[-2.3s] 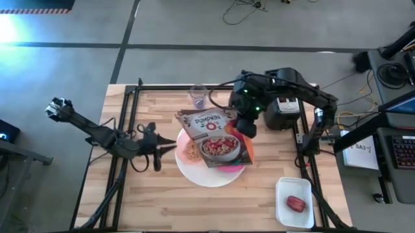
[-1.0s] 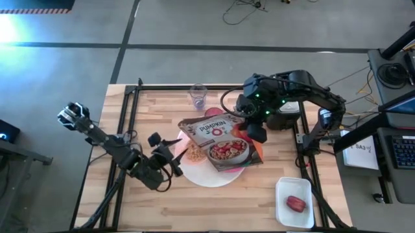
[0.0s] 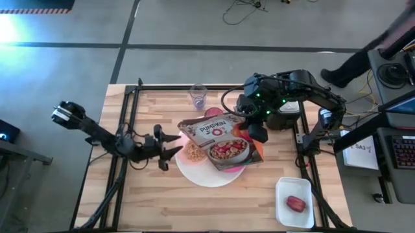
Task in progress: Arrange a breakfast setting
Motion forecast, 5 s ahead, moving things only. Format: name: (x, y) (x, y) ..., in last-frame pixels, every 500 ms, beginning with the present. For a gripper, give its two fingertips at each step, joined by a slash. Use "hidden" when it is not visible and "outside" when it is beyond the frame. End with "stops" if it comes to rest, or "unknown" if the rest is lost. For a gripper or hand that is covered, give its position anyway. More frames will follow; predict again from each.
Pumpkin O's cereal bag: (223, 141) (224, 141) (225, 141) (226, 141) (227, 141) (229, 142) (228, 142) (227, 142) (226, 144) (222, 144) (209, 142)
robot's left gripper: (181, 138)/(183, 146) (190, 140)/(191, 150) (194, 139)/(196, 148) (196, 143)/(196, 153) (197, 139)/(199, 149) (201, 146)/(201, 157) (207, 143)/(208, 149) (202, 146)/(202, 146) (202, 149)/(202, 149) (200, 147)/(200, 147) (185, 143)/(185, 143)
robot's right gripper: (239, 127)/(239, 127) (239, 127)/(239, 127) (239, 128)/(239, 128) (239, 127)/(239, 127) (239, 127)/(239, 127) (239, 129)/(239, 129) (239, 128)/(239, 128) (239, 129)/(239, 128) (239, 131)/(239, 131) (236, 129)/(235, 124) (243, 122)/(242, 113)

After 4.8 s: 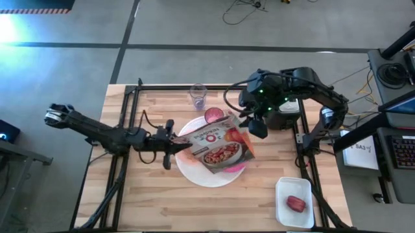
Pumpkin O's cereal bag: (216, 142) (198, 142) (182, 139) (169, 129) (155, 104) (149, 95) (144, 93) (138, 91) stops
robot's left gripper: (193, 145)/(193, 145) (174, 139)/(174, 139) (163, 133)/(163, 133) (153, 126)/(153, 126) (136, 102)/(136, 102) (138, 102)/(138, 102) (131, 100)/(131, 100) (129, 100)/(134, 102) (125, 92)/(134, 95) (119, 85)/(128, 88) (131, 88)/(139, 93)
robot's right gripper: (239, 124)/(239, 116) (246, 115)/(246, 106) (253, 107)/(254, 98) (258, 102)/(258, 92) (258, 102)/(258, 91) (254, 103)/(254, 93) (244, 107)/(244, 97) (242, 109)/(242, 99) (248, 108)/(248, 97) (248, 108)/(248, 97) (249, 116)/(245, 106)

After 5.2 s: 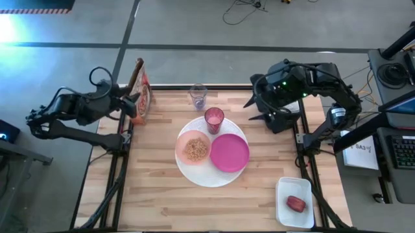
robot's left gripper: (133, 88)/(141, 93) (144, 92)/(150, 99) (157, 111)/(162, 118) (165, 141)/(166, 151) (164, 143)/(167, 153) (167, 145)/(171, 154) stops
robot's right gripper: (249, 117)/(244, 106) (231, 116)/(229, 106) (249, 106)/(250, 97) (254, 121)/(254, 113) (255, 127)/(256, 121) (255, 141)/(257, 136) (252, 119)/(256, 113) (273, 95)/(280, 92) (274, 89)/(281, 87) (274, 88)/(279, 87) (276, 87)/(278, 86)

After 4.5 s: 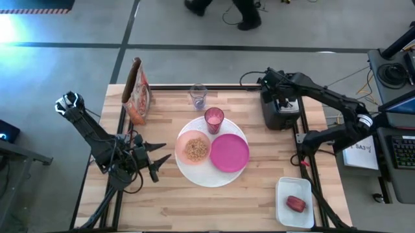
brown bagel: hidden hidden hidden hidden (237, 141) (229, 154) (226, 157) stops
robot's right gripper: (274, 88)/(279, 87) (276, 87)/(278, 86) (281, 77)/(283, 76) (263, 100)/(264, 100) (235, 141)/(236, 140) (227, 152)/(228, 151) (231, 144)/(234, 139) (260, 172)/(266, 168) (285, 205)/(293, 199) (290, 215)/(296, 206) (290, 214)/(296, 205)

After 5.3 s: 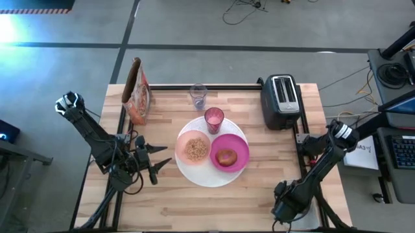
dark red apple: hidden hidden hidden (263, 178) (247, 149) (245, 129) hidden (251, 110) (247, 110) (242, 110) (237, 112)
robot's right gripper: (296, 217)/(301, 207) (297, 214)/(300, 208) (298, 218)/(300, 213) (264, 183)/(265, 177) (246, 156)/(249, 150) (243, 128)/(247, 126) (248, 130)/(253, 128) (249, 114)/(251, 109) (250, 105)/(246, 102) (244, 108)/(240, 106) (238, 117)/(234, 116)

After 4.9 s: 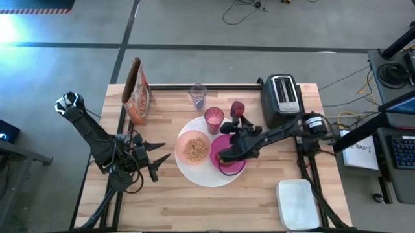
dark red apple: (237, 110) (235, 120) (235, 125) (235, 128) stops
robot's right gripper: (239, 116)/(235, 115) (236, 125)/(232, 124) (236, 131)/(232, 129) (235, 134)/(231, 133) (235, 131)/(231, 130) (234, 135)/(230, 132) (234, 133)/(229, 130) (233, 130)/(231, 125) (235, 134)/(238, 127) (237, 150)/(240, 143) (238, 159)/(241, 152)

